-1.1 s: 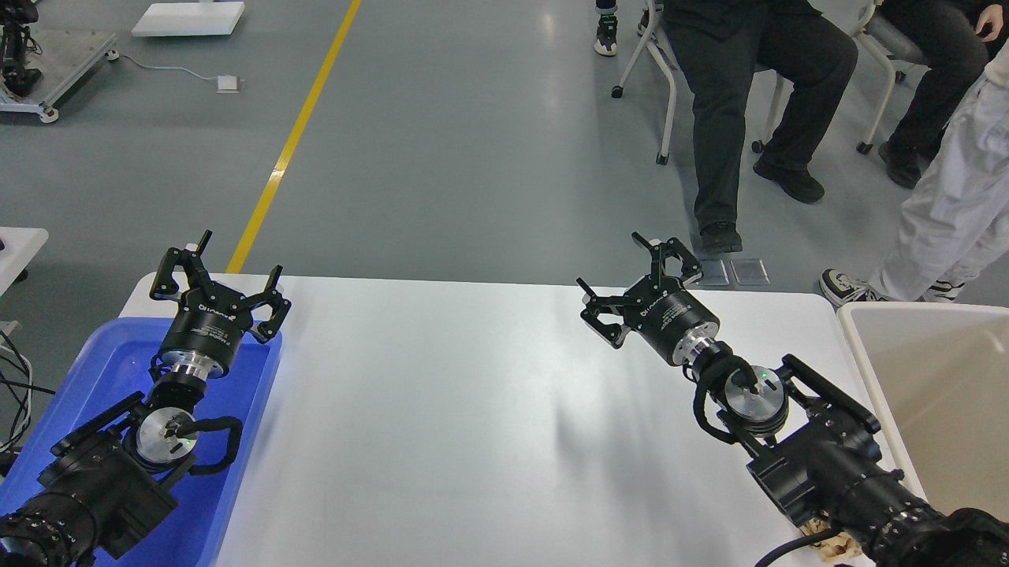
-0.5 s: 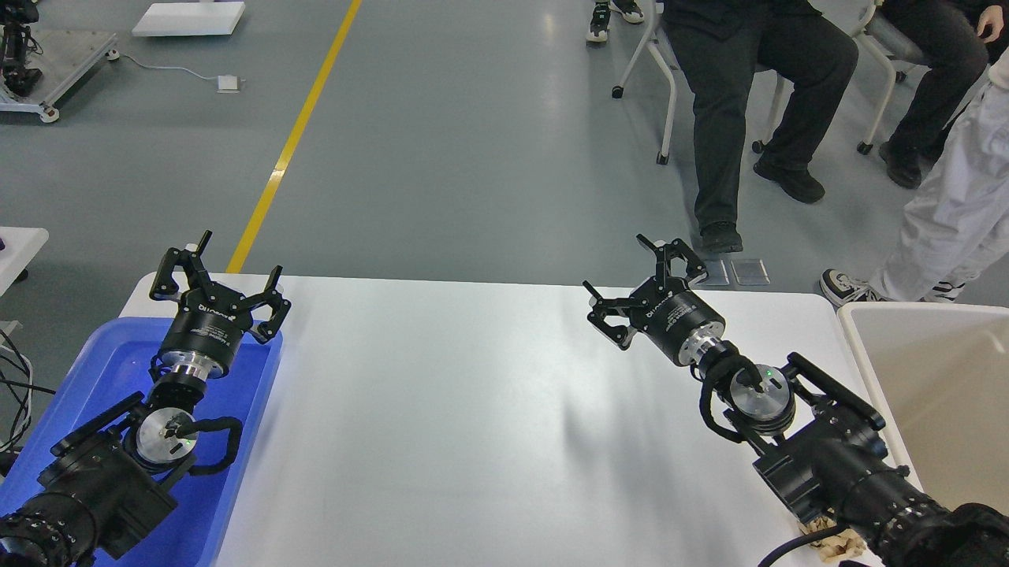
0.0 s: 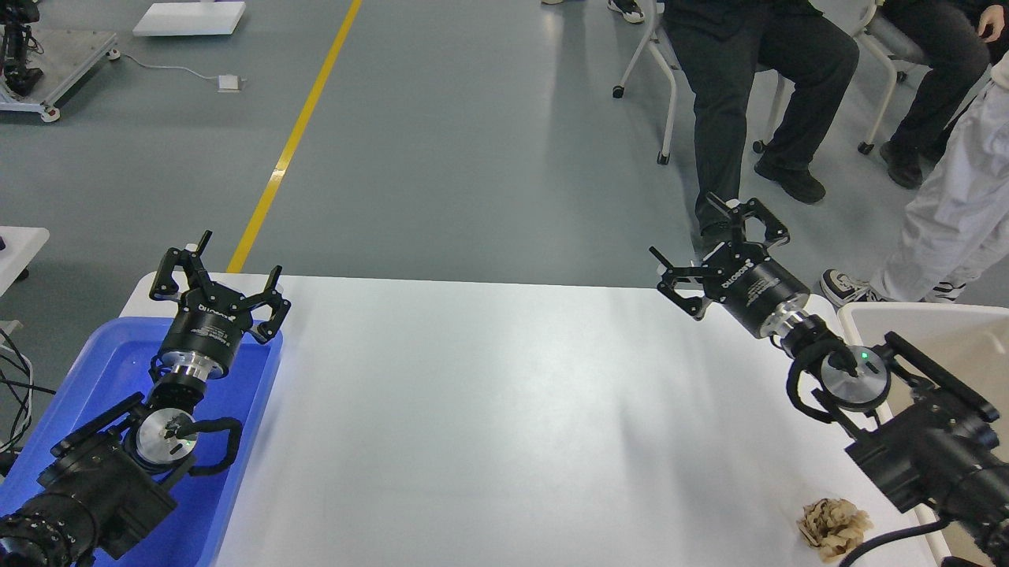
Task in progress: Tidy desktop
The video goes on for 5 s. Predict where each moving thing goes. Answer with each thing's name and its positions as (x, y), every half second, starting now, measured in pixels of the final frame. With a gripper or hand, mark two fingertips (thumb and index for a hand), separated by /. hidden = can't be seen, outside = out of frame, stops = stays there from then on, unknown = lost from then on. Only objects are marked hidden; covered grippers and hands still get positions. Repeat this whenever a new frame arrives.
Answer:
crumpled brown paper ball: (834, 528) (834, 528) (834, 528) (834, 528) (834, 528) (834, 527) (835, 524) (831, 518) (821, 510) (820, 507) (833, 496)
far-right seated person's hand: (978, 27)/(985, 39) (978, 27)/(985, 39) (978, 27)/(985, 39) (993, 19)/(989, 36) (996, 16)/(992, 32) stops
robot's right gripper: (703, 199)/(651, 244) (775, 164)/(730, 232) (779, 281)/(791, 337) (832, 396)/(887, 420) (829, 468)/(889, 483) (805, 487)/(863, 504) (796, 499)/(853, 518) (788, 493)/(843, 514) (784, 482)/(830, 500) (797, 482)/(797, 482) (811, 475)/(811, 475)

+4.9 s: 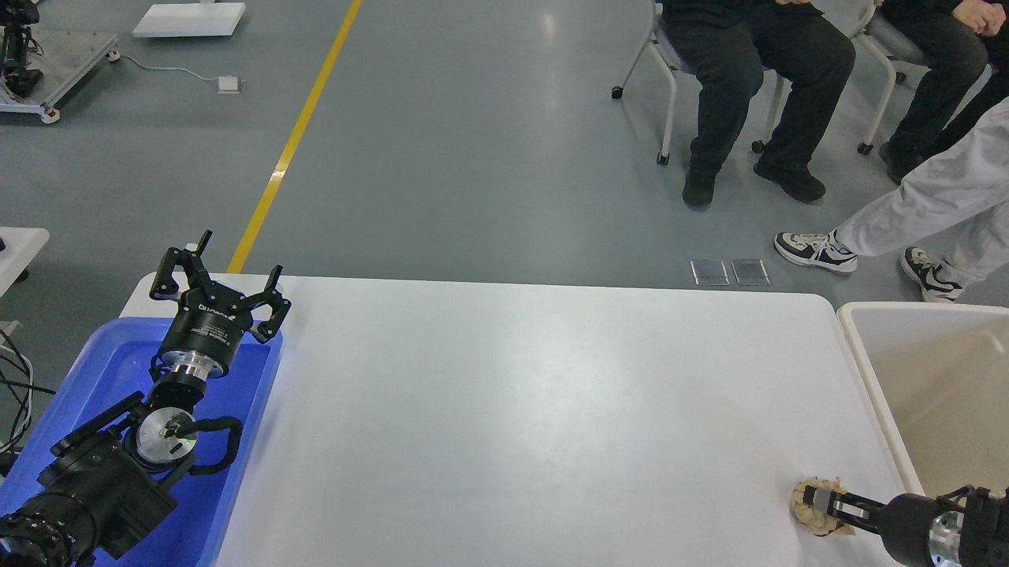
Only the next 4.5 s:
crumpled brown paper ball: (820, 506) (895, 450) (966, 394) (1006, 342) hidden (988, 391) (972, 417) (968, 433) hidden hidden
colorful puzzle cube: hidden hidden (811, 30) (821, 33) (820, 35) (823, 35) (822, 36) (812, 57) hidden hidden
hand of person with cube on the left: outside outside (809, 5)/(804, 14) outside outside outside (761, 77)/(752, 96) (772, 93)/(757, 112) outside (698, 13)/(689, 22)
hand of person with cube on the right: outside outside (818, 18)/(817, 45) (828, 25)/(823, 50) (827, 26)/(824, 52) (829, 27)/(826, 52) (829, 28)/(826, 53) (829, 55)/(812, 74) outside outside
robot's right gripper: (808, 478)/(808, 478) (860, 433)/(860, 433) (948, 368)/(948, 368) outside outside (1003, 361)/(1003, 361) (990, 391)/(998, 407) (998, 384)/outside outside (1000, 228)/(943, 277)

